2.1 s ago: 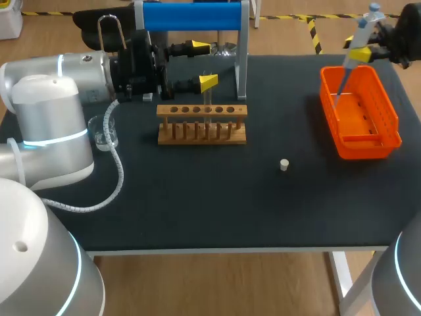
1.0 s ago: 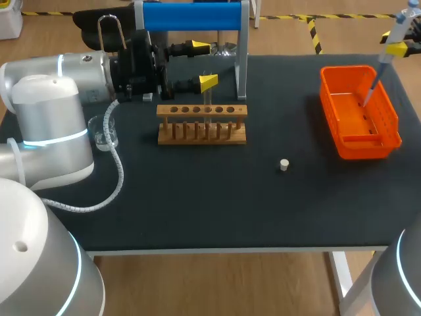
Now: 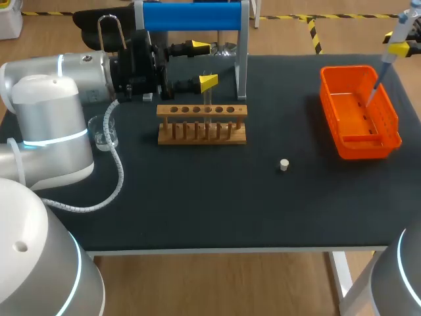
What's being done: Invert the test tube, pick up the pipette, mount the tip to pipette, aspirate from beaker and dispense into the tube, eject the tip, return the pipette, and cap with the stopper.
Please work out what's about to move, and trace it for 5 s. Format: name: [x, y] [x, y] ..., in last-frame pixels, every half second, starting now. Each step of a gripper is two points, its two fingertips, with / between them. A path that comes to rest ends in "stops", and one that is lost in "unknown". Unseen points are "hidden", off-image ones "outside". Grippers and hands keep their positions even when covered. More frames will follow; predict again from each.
robot's left gripper: [211, 49]/[217, 75] [211, 49]/[217, 75] [211, 49]/[217, 75] [231, 39]/[240, 65] [277, 17]/[287, 43] [326, 2]/[335, 28] [340, 6]/[345, 20] [353, 12]/[353, 12] [383, 9]/[383, 9] [399, 8]/[399, 8] [407, 2]/[407, 2]

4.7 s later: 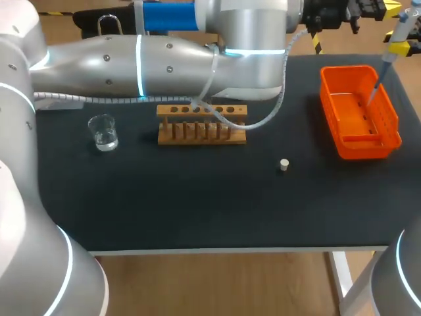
clear pipette tip: [372, 96] [372, 96] [372, 96] [373, 97] [373, 98] [374, 99] [361, 109] [348, 120] [341, 126] stops
robot's left gripper: [402, 6]/[402, 6] [409, 3]/[409, 3] [410, 5]/[410, 5] [411, 8]/[411, 8] [409, 10]/[409, 10] [408, 14]/[408, 14] [408, 19]/[408, 19] [409, 17]/[409, 17] [413, 2]/[413, 2] outside/[414, 3] outside/[373, 16]

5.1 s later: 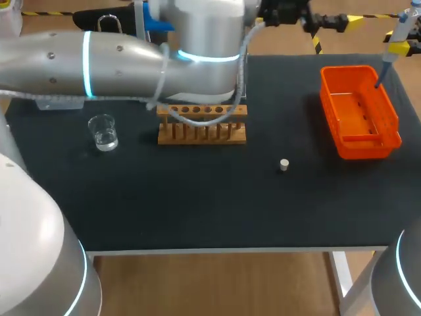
grey and blue pipette: [399, 39] [399, 39] [399, 39] [399, 39] [399, 39] [399, 39] [377, 45] [320, 61] [273, 72] [242, 73] [225, 73]
robot's left gripper: outside/[362, 18] [298, 17]/[307, 45] [253, 44]/[262, 71] [223, 51]/[230, 77] stops
robot's right gripper: [387, 46]/[383, 39] [387, 46]/[383, 39] [387, 46]/[383, 39] [387, 46]/[383, 39] [387, 46]/[383, 39] [387, 46]/[383, 39] [363, 53]/[359, 46] [305, 70]/[301, 63] [259, 81]/[256, 74] [230, 82]/[227, 75] [213, 82]/[210, 75]

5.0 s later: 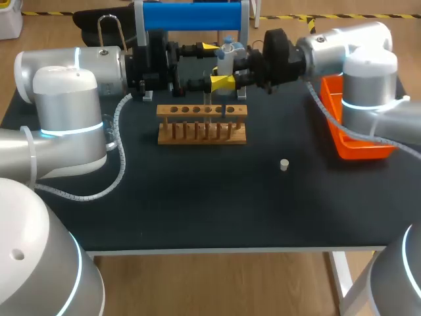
robot's left gripper: [220, 51]/[227, 76] [220, 51]/[227, 76] [221, 53]/[227, 74] [222, 58]/[224, 67] stops
robot's right gripper: [213, 82]/[210, 75] [205, 82]/[202, 75] [204, 81]/[202, 74] [204, 82]/[202, 74] [205, 84]/[202, 72] [229, 81]/[226, 56] [234, 53]/[238, 32] [223, 42]/[232, 24] [216, 40]/[226, 22] [208, 37]/[218, 19] [203, 34]/[214, 15]

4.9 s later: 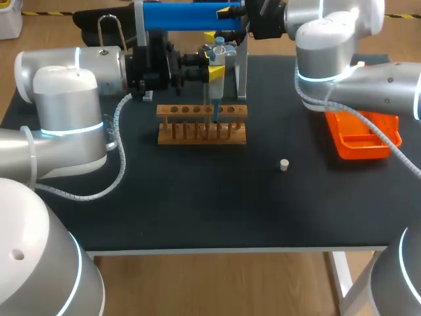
grey and blue pipette: [218, 74] [218, 74] [203, 69] [179, 61] [154, 50] [151, 39] [154, 34] [157, 30] [159, 26] [161, 23] [162, 21]
robot's left gripper: [223, 60]/[225, 67] [223, 60]/[225, 67] [221, 59]/[223, 66] [179, 46]/[183, 52] [153, 34]/[158, 38] [149, 23]/[155, 26] [153, 16]/[160, 18] [155, 12]/[163, 14] [156, 12]/[164, 13] stops

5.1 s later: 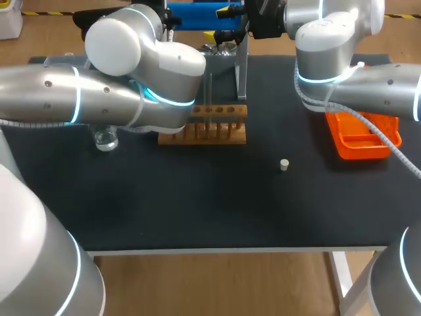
robot's left gripper: [157, 10]/[166, 11] [158, 13]/[167, 14] [159, 14]/[167, 14] [158, 13]/[166, 13] [157, 14]/[170, 15] [150, 9]/[180, 10] [151, 2]/[183, 5] [151, 10]/[182, 18] [159, 29]/[185, 45] [171, 42]/[186, 64] [188, 53]/[194, 75]

